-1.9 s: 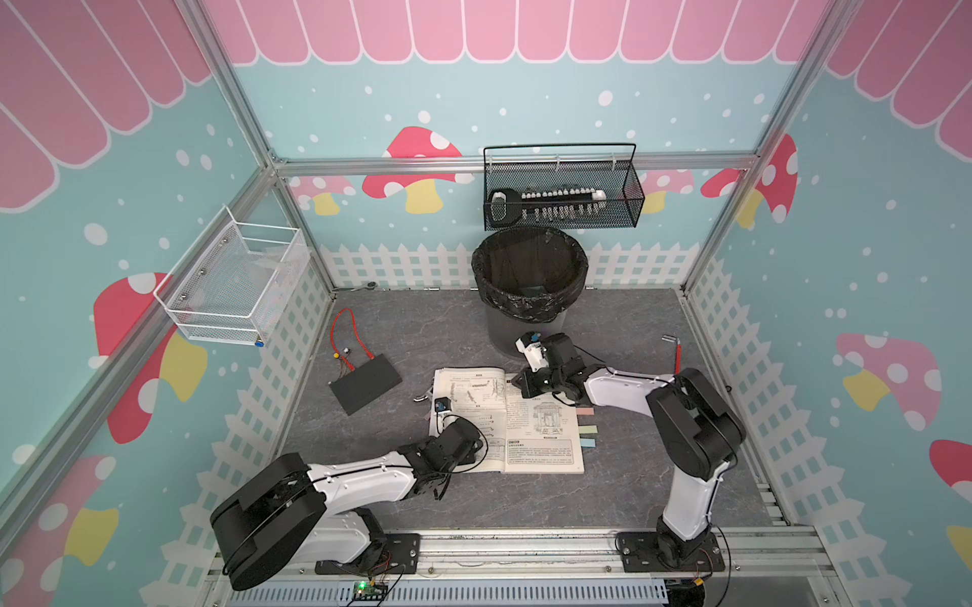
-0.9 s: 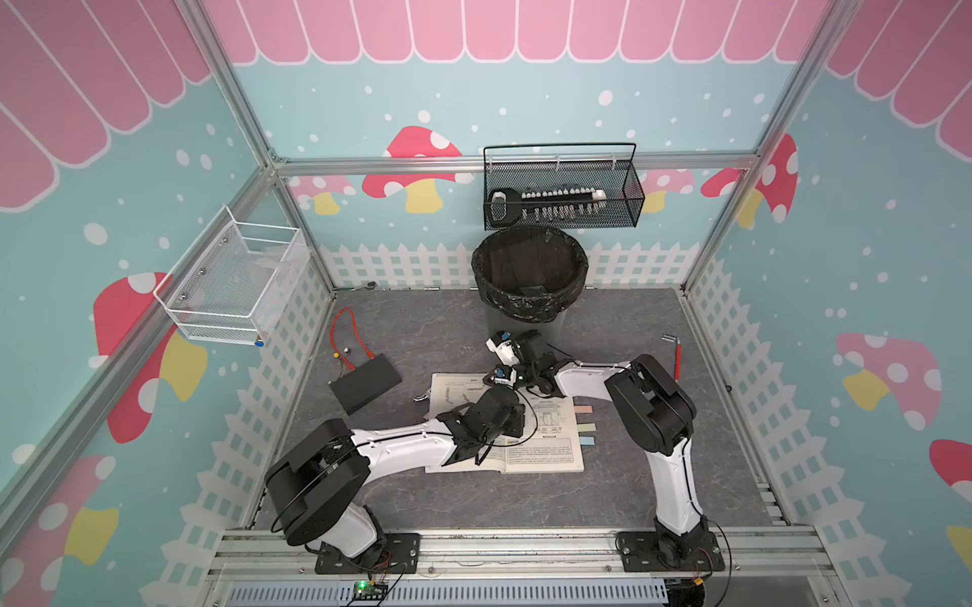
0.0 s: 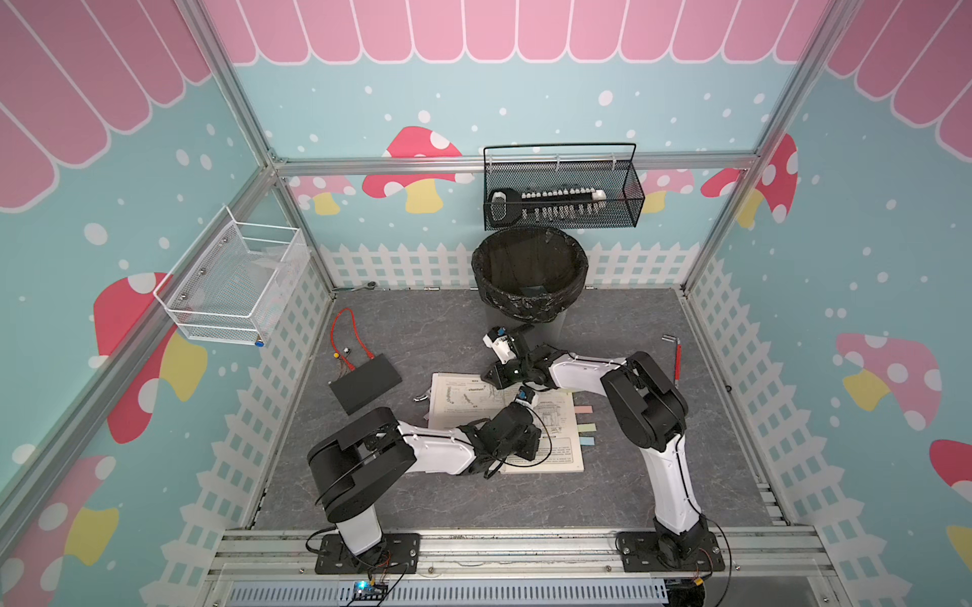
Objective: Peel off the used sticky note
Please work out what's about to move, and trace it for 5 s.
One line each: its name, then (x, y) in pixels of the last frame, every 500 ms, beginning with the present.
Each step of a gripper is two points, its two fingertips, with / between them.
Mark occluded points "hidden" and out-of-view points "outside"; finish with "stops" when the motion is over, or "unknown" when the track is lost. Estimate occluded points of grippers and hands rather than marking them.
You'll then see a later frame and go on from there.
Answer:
robot's left gripper: (538, 433)/(538, 433) (533, 436)/(533, 436) (532, 430)/(532, 430) (550, 380)/(550, 380) stops
robot's right gripper: (482, 377)/(486, 375) (509, 366)/(519, 363) (553, 421)/(557, 421) (562, 432)/(564, 432) (568, 436)/(569, 436) (589, 401)/(605, 404) (576, 387)/(591, 389) (574, 386)/(586, 387) (570, 382)/(592, 385) (575, 382)/(584, 383) (577, 388)/(578, 388)

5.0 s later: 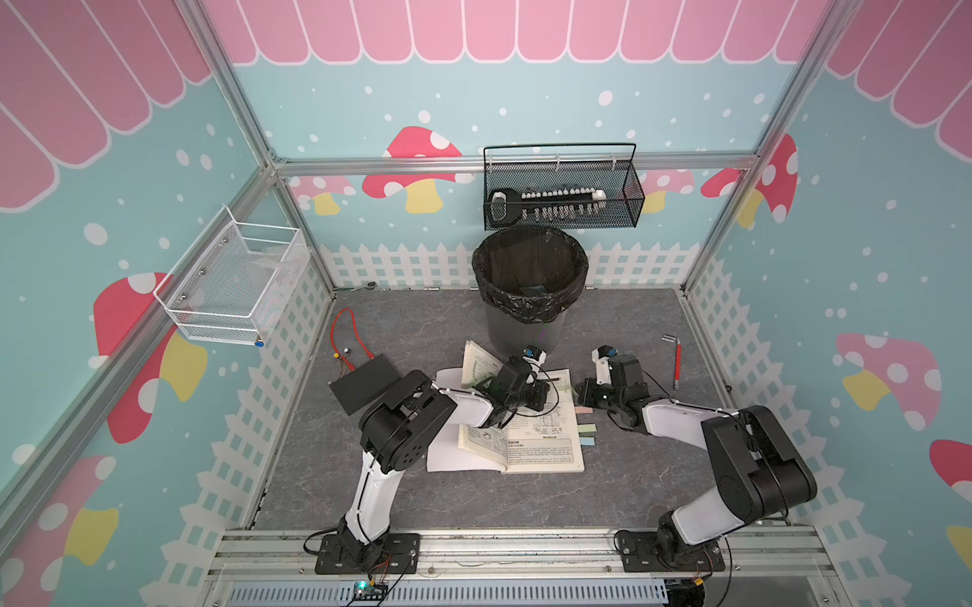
pale green sticky strip: (574, 387) (571, 383) (567, 343) (563, 279) (551, 263) hidden hidden hidden hidden hidden hidden
robot's left gripper: (548, 387)/(548, 387) (549, 387)/(549, 387) (549, 386)/(549, 386) (549, 386)/(549, 386) (548, 387)/(548, 387) (546, 387)/(546, 387) (527, 394)/(527, 394) (502, 408)/(502, 408) (491, 412)/(491, 412) stops
robot's right gripper: (577, 388)/(578, 388) (579, 382)/(580, 383) (581, 367)/(582, 367) (597, 250)/(598, 250) (550, 261)/(562, 260) (541, 250)/(560, 247) (555, 354)/(573, 350) (556, 401)/(573, 399) (561, 413)/(577, 412) stops

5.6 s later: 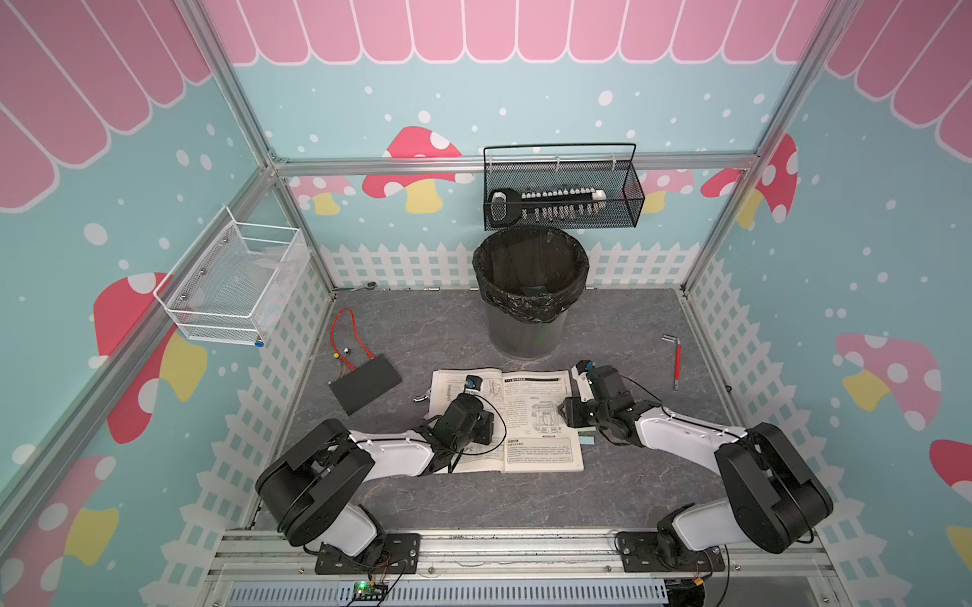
robot's left gripper: (489, 414)/(489, 414) (488, 415)/(488, 415) (488, 416)/(488, 416) (488, 416)/(488, 416) (486, 404)/(486, 404) (476, 400)/(476, 400) (475, 427)/(475, 427) (476, 430)/(476, 430) (470, 427)/(470, 427) (467, 426)/(467, 426) (460, 421)/(460, 421)
robot's right gripper: (558, 409)/(574, 408) (553, 410)/(567, 408) (542, 408)/(556, 406) (526, 411)/(540, 408) (506, 411)/(519, 408) (484, 409)/(497, 405) (476, 407)/(489, 403) (479, 406)/(494, 401) (500, 398)/(501, 397) (484, 393)/(485, 392) (452, 398)/(453, 398)

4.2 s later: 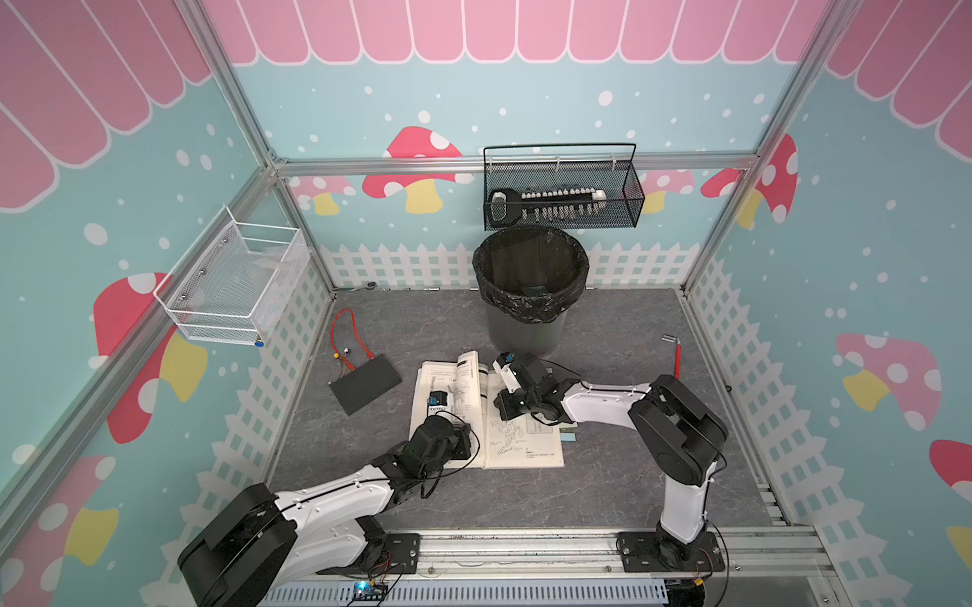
robot's left gripper: (469, 427)/(469, 427) (466, 425)/(466, 425) (459, 411)/(460, 411) (482, 429)/(482, 429) (504, 446)/(504, 446) (487, 448)/(487, 448) (488, 445)/(488, 445) (493, 440)/(493, 440) (496, 428)/(496, 428) stops
robot's right gripper: (495, 402)/(496, 402) (468, 397)/(469, 396) (448, 396)/(449, 396) (442, 391)/(443, 391) (443, 392)/(444, 391) (447, 395)/(449, 395) (479, 394)/(496, 388) (519, 407)/(537, 407) (520, 408)/(538, 408) (516, 404)/(529, 405) (524, 405)/(525, 405)

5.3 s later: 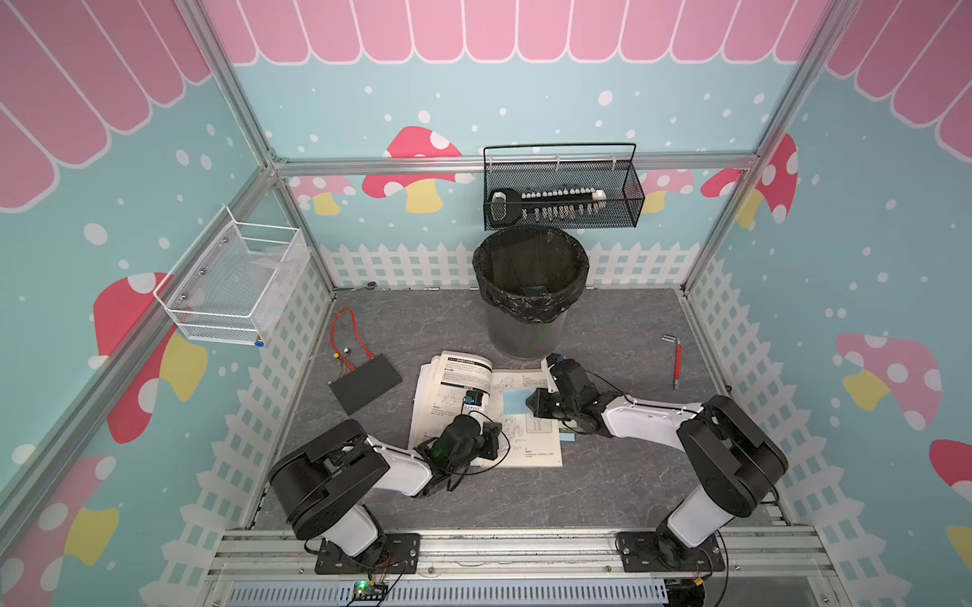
blue square sticky note: (519, 402) (519, 402) (522, 398) (539, 356) (549, 286) (539, 249) hidden hidden hidden hidden hidden
robot's left gripper: (500, 427)/(500, 427) (500, 427)/(500, 427) (500, 427)/(500, 427) (500, 427)/(500, 427) (499, 428)/(499, 428) (497, 430)/(497, 430) (497, 430)/(497, 430) (517, 413)/(517, 413) (527, 402)/(527, 402) stops
robot's right gripper: (527, 402)/(532, 402) (529, 409)/(535, 410) (527, 410)/(528, 410) (555, 353)/(556, 354) (570, 253)/(572, 253) (538, 267)/(545, 266) (541, 265)/(560, 263) (564, 391)/(578, 390) (574, 405)/(588, 405) (576, 403)/(591, 406) (570, 402)/(582, 403)

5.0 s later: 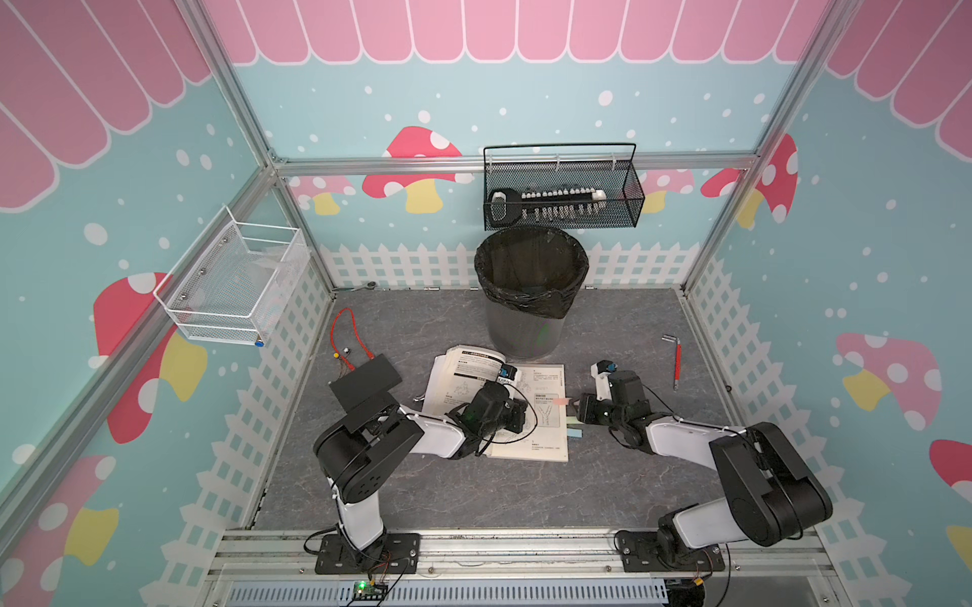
pink sticky strip: (566, 402) (565, 400) (565, 380) (571, 323) (566, 254) (553, 256) (547, 260) (543, 264) (539, 263) (532, 261) (521, 264)
robot's right gripper: (570, 402)/(583, 404) (573, 400)/(575, 401) (568, 380)/(569, 380) (575, 344)/(576, 344) (566, 257)/(568, 257) (548, 247)/(563, 245) (543, 250)/(555, 249) (540, 251)/(555, 249) (545, 247)/(555, 246) (542, 246)/(545, 246) (509, 256)/(533, 249)

